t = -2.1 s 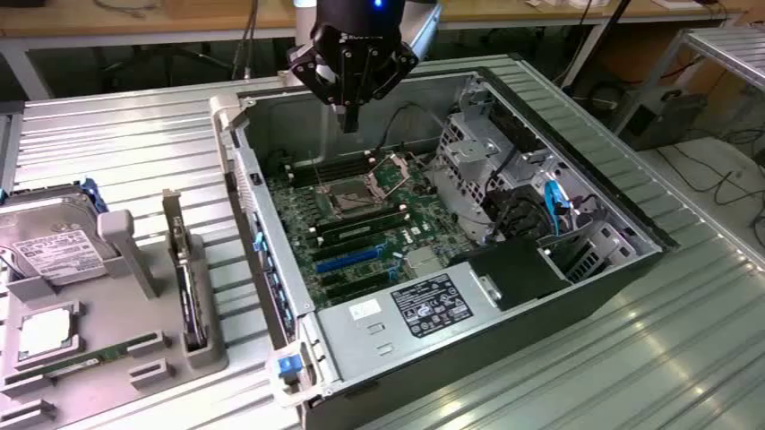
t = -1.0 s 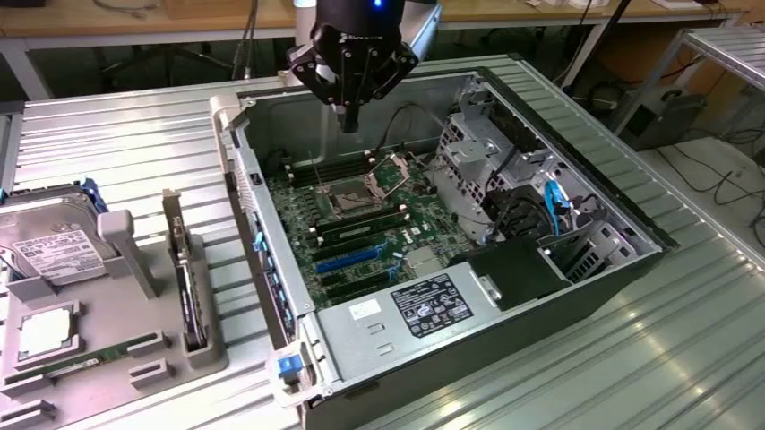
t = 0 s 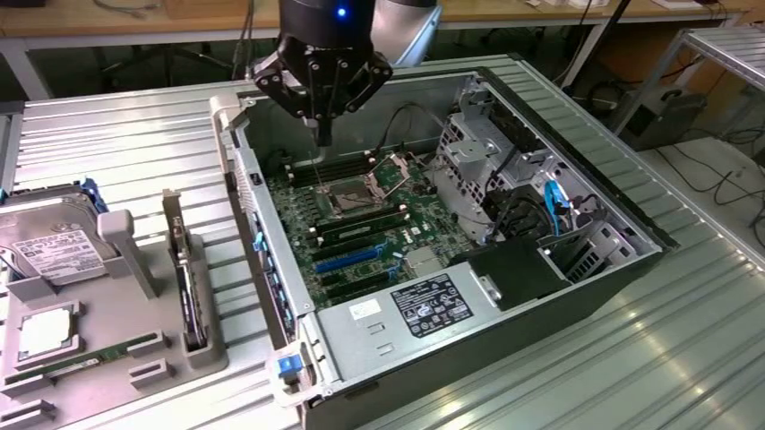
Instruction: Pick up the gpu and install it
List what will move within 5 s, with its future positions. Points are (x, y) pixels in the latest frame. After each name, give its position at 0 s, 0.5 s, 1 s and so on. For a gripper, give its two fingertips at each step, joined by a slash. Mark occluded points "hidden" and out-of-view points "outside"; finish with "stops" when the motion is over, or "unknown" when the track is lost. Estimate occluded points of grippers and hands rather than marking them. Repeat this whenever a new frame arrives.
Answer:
gripper: (323, 142)/(322, 142) (304, 150)/(304, 150) (285, 158)/(284, 158) (263, 167)/(262, 167) (235, 179)/(234, 179) (207, 191)/(207, 191) (179, 205)/(178, 205) (171, 209)/(171, 210) (171, 209)/(171, 210) (171, 209)/(171, 210) (181, 208)/(161, 211)

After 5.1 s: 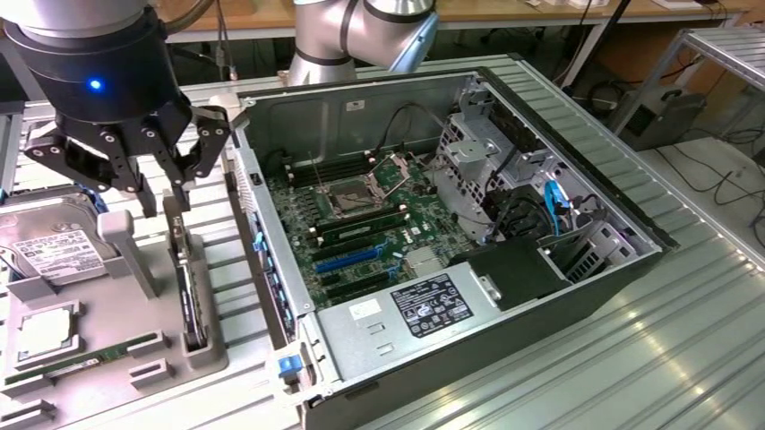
gripper: (182, 208)/(159, 212) (188, 214)/(157, 220) (189, 225)/(159, 231) (191, 238)/(160, 244) (191, 250)/(161, 256) (192, 258)/(163, 264) (194, 263)/(165, 269) (195, 269)/(167, 275) (196, 269)/(169, 275) (196, 273)/(170, 279) (199, 279)/(173, 285)

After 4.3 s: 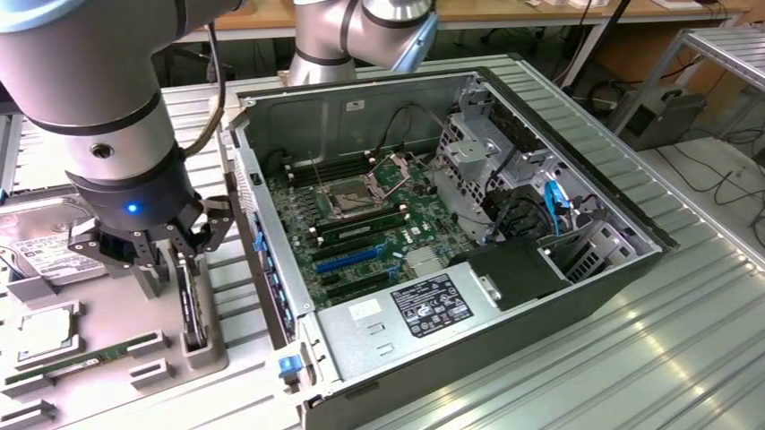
gripper: (196, 271)/(169, 277) (198, 277)/(172, 283) (199, 281)/(174, 287) (200, 284)/(175, 290) (200, 284)/(175, 290) (200, 285)/(174, 291) (199, 285)/(174, 291) stops

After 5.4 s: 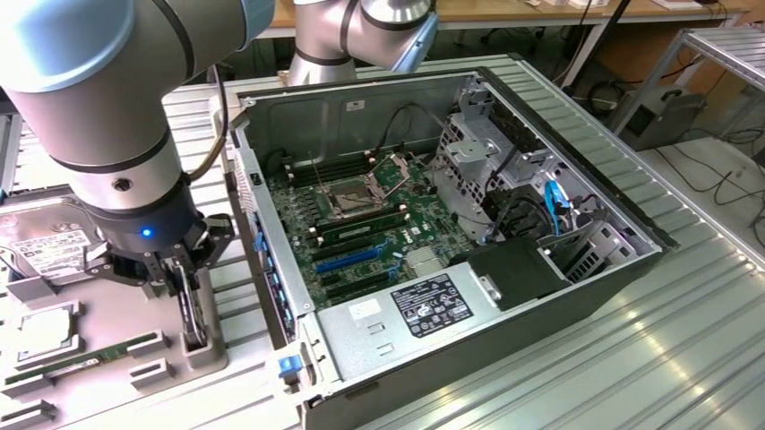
graphics card with metal bracket: (186, 288) (185, 284) (182, 278) (177, 269) (173, 259) (170, 245) (168, 232) (166, 219) (166, 205) (187, 189) (219, 174)
gripper: (193, 286)/(178, 291) (192, 283)/(176, 287) (190, 278)/(174, 282) (185, 267)/(168, 272) (180, 254)/(162, 259) (175, 241)/(156, 246) (169, 226)/(149, 231) (167, 211)/(147, 216) (176, 194)/(155, 199) (197, 177)/(175, 181) (237, 161)/(215, 166)

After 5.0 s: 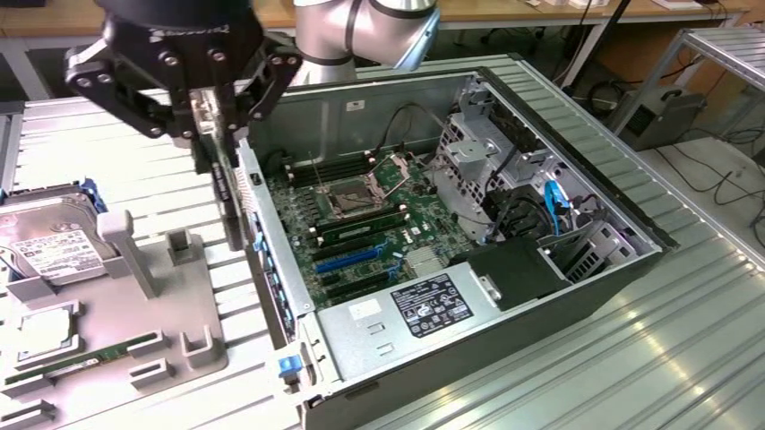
graphics card with metal bracket: (219, 174) (260, 171) (296, 167) (324, 165) (348, 163) (367, 162) (386, 161) (396, 162) (404, 162) stops
gripper: (237, 161)/(215, 166) (270, 154)/(250, 158) (305, 147)/(286, 151) (331, 147)/(313, 151) (354, 148)/(338, 151) (374, 147)/(359, 151) (394, 147)/(379, 150) (409, 149)/(396, 152) stops

